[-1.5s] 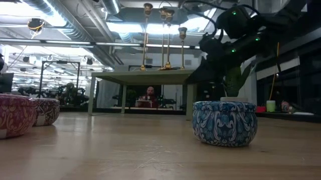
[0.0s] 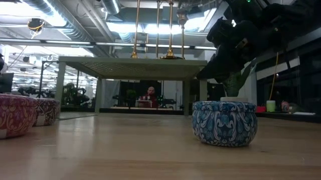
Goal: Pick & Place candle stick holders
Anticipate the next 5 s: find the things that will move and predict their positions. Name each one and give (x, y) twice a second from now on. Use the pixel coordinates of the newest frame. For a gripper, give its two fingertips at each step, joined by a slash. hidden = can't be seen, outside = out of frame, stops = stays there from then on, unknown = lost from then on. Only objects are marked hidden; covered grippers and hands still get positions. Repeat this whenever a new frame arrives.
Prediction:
robot's left gripper: (100, 0)/outside outside (100, 0)/outside outside (119, 20)/(119, 14) (138, 26)/(139, 21) (141, 24)/(142, 20) (139, 23)/(139, 22) (138, 26)/(138, 22) (105, 21)/(102, 9) (75, 26)/(50, 9)
robot's right gripper: (200, 84)/(200, 84) (208, 91)/(205, 93) (220, 75)/(215, 81) (221, 46)/(218, 51) (219, 43)/(217, 47) (218, 43)/(217, 47) (218, 43)/(217, 47) (218, 43)/(217, 47) (218, 43)/(217, 48) (218, 45)/(217, 49) (218, 46)/(217, 50)

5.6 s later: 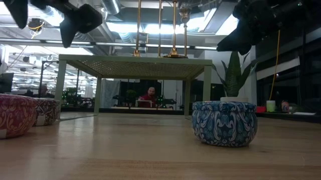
brown patterned candle tin: (41, 112) (41, 112) (41, 112) (40, 112) (38, 112) (34, 112) (28, 112) (28, 112) (28, 112) (30, 112) (28, 106)
robot's left gripper: (65, 46)/(25, 27) (65, 69)/(18, 60) (63, 95)/(18, 92) (62, 97)/(17, 95) (60, 105)/(13, 104) (53, 105)/(8, 102) (50, 85)/(23, 79) (42, 86)/(12, 78) (35, 99)/outside (50, 104)/(16, 103) (37, 114)/(6, 115)

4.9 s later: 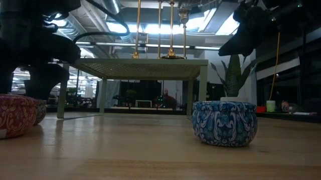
brown patterned candle tin: (27, 112) (32, 78) (37, 44) (72, 41) (90, 47) (105, 55) hidden hidden hidden hidden hidden
robot's left gripper: (37, 114)/(2, 115) (34, 113)/(7, 111) (50, 60)/(30, 42) (78, 44)/(75, 35) (96, 56)/(96, 52) (108, 68)/(109, 66) (111, 69)/(113, 65) (111, 66)/(112, 61) (101, 44)/(105, 38) (92, 30)/(91, 16) (75, 19)/outside
robot's right gripper: (219, 52)/(219, 55) (220, 53)/(219, 56) (220, 53)/(219, 56) (220, 54)/(219, 56) (220, 55)/(220, 57) (220, 56)/(220, 58) (220, 56)/(220, 58) stops

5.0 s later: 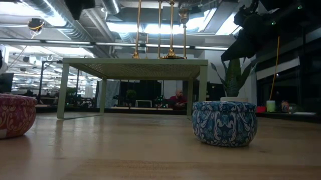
pink patterned candle tin: (8, 116) (8, 116) (11, 116) (14, 116) (15, 116) (17, 94) (43, 43) (84, 8) (103, 20) (122, 31) (138, 45)
robot's left gripper: (75, 19)/outside (68, 20)/outside (33, 77)/outside (44, 109)/outside (46, 109)/outside (40, 105)/outside (68, 36)/(39, 19) (94, 7)/outside (112, 13)/(114, 2) (129, 26)/(134, 19) (137, 45)/(143, 41)

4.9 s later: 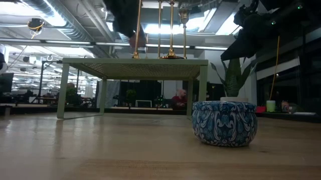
pink patterned candle tin: (137, 40) (137, 56) (136, 60) hidden hidden hidden hidden hidden hidden hidden hidden
robot's left gripper: (137, 40)/(142, 36) (139, 57)/(144, 52) (137, 63)/(142, 58) (136, 67)/(141, 61) (134, 66)/(139, 60) (140, 53)/(145, 47) (132, 22)/(137, 16) (119, 15)/(124, 8) stops
robot's right gripper: (221, 58)/(221, 60) (221, 58)/(221, 60) (221, 58)/(221, 60) (221, 58)/(221, 60) (221, 58)/(221, 60) (221, 58)/(221, 60) (221, 59)/(221, 59) (221, 58)/(220, 59) (214, 41)/(213, 43) (197, 50)/(197, 52) (188, 63)/(186, 65)

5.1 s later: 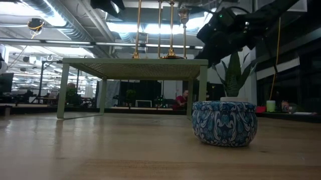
robot's right gripper: (187, 66)/(186, 68) (179, 71)/(179, 73) (174, 60)/(173, 62) (177, 62)/(177, 64) (176, 66)/(175, 67) (171, 64)/(170, 65) (169, 61)/(168, 62) (190, 52)/(189, 55) (223, 27)/(218, 35) outside/(239, 12) outside

